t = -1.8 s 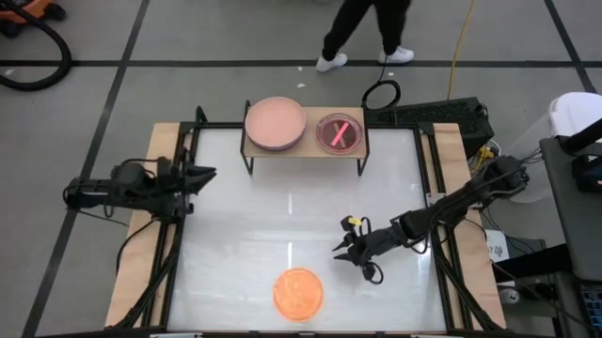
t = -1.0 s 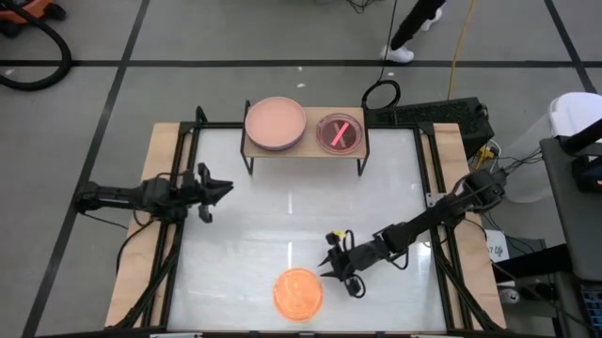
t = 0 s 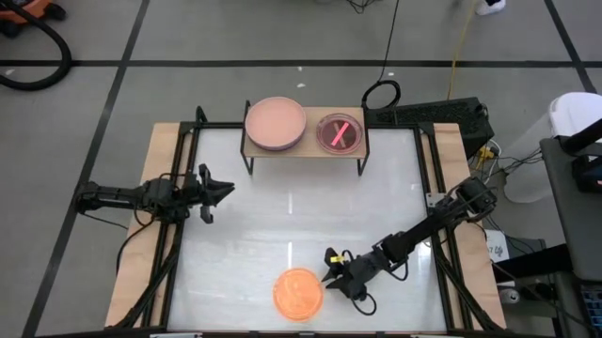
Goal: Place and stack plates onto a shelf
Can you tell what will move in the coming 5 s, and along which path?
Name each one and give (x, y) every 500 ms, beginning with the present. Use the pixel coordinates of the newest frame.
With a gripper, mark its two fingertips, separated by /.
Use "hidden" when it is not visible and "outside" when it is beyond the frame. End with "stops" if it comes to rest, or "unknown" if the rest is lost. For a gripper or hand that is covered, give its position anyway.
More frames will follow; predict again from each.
translucent orange plate: (298, 294) (297, 294) (294, 295) (294, 295) (290, 296) (288, 296) (288, 296) (288, 296) (294, 300) (308, 301) (311, 301)
robot's right gripper: (324, 288)/(320, 282) (321, 293)/(316, 288) (319, 294)/(315, 289) (319, 293)/(315, 289) (314, 296)/(310, 293) (309, 288)/(308, 286) (310, 278)/(309, 270) (306, 288)/(305, 275) (304, 284)/(304, 278) (291, 262)/(291, 262) (310, 253)/(310, 253)

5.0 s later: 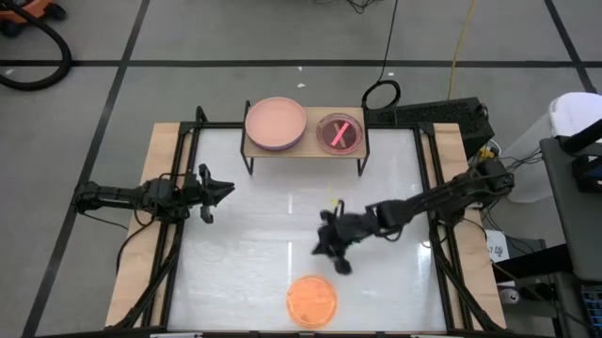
translucent orange plate: (311, 301) (311, 301) (311, 301) (306, 299) (303, 252) (320, 190) (348, 138) (344, 133) (337, 132) stops
robot's right gripper: (310, 253)/(310, 253) (339, 304)/(333, 298) (336, 302)/(328, 299) (331, 299)/(330, 299) (322, 279)/(322, 279) (338, 158)/(338, 158) (353, 142)/(353, 142) (345, 152)/(345, 152) (339, 152)/(339, 152) (338, 149)/(339, 141) (352, 168)/(353, 160)

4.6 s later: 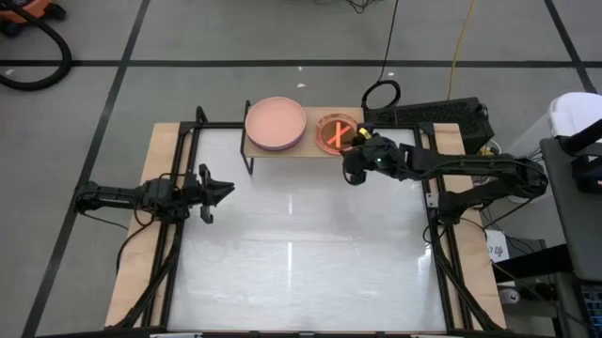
robot's right gripper: (339, 148)/(340, 140) (362, 169)/(363, 162) (379, 182)/(380, 176) (376, 183)/(377, 177) stops

